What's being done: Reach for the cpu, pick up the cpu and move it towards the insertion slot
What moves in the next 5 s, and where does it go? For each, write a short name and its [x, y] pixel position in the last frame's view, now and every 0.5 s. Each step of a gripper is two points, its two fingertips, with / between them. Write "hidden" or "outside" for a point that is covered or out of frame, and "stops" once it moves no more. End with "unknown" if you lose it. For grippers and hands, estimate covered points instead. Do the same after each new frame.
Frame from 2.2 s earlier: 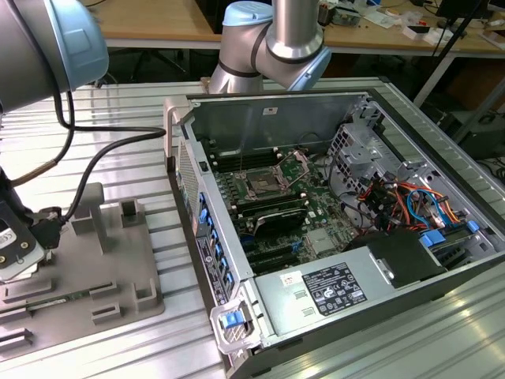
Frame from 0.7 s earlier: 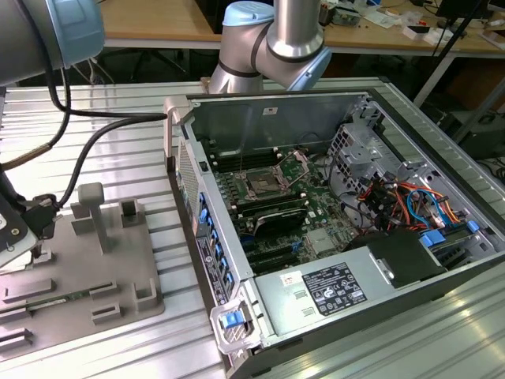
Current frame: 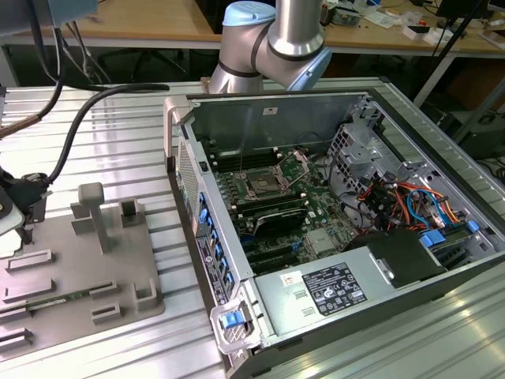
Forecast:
silver square CPU: [2, 243] [1, 236] [0, 231] [0, 230] [0, 229] [0, 227] [0, 224] [0, 222] [0, 217] [0, 204] [0, 196]
gripper: [30, 246]/outside [25, 240]/outside [22, 236]/outside [22, 235]/outside [22, 235]/outside [27, 234]/outside [29, 234]/outside [27, 231]/outside [23, 226]/outside [18, 217]/outside [11, 207]/outside

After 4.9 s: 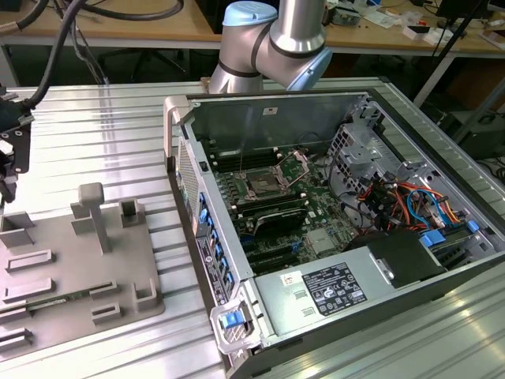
silver square CPU: [0, 197] [0, 194] [2, 191] [13, 187] [30, 184] [47, 180] [61, 175] [74, 170] [87, 165] [99, 160] [105, 157]
gripper: [12, 208]/outside [17, 205]/outside [27, 202]/outside [42, 197]/outside [59, 193]/[12, 200] [77, 190]/[32, 197] [77, 186]/[32, 192] [86, 182]/[42, 188] [108, 175]/[66, 181] [121, 171]/[81, 176] [124, 166]/[84, 171]

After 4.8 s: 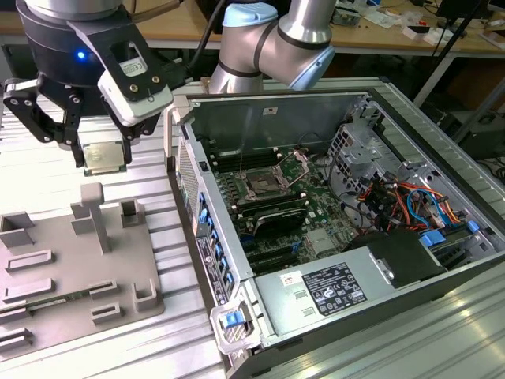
silver square CPU: [104, 158] [107, 154] [115, 151] [132, 148] [149, 145] [166, 142] [177, 139] [186, 136] [194, 135] [207, 132] [219, 130]
gripper: [124, 168]/[84, 173] [125, 164]/[85, 169] [136, 162]/[97, 166] [152, 158]/[114, 163] [168, 155]/[132, 159] [181, 151]/[146, 155] [193, 148]/[159, 151] [199, 145]/[166, 149] [207, 144]/[175, 148] [220, 141]/[189, 145] [229, 139]/[199, 143]

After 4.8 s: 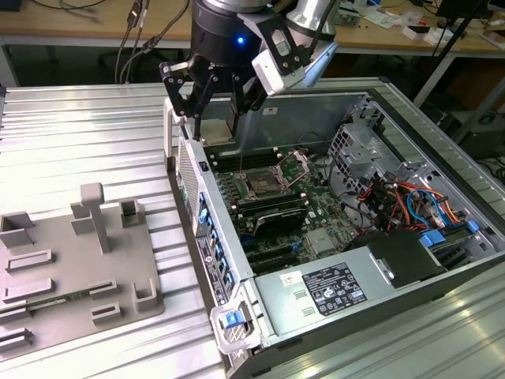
silver square CPU: [215, 131] [225, 130] [234, 128] [243, 127] [251, 126] [256, 125] [260, 124] [264, 122] [267, 122] [267, 122] [272, 120]
gripper: [225, 140]/[195, 144] [234, 138]/[205, 141] [244, 135]/[215, 139] [251, 134]/[223, 137] [259, 133]/[231, 136] [267, 131]/[241, 134] [274, 129]/[248, 132] stops

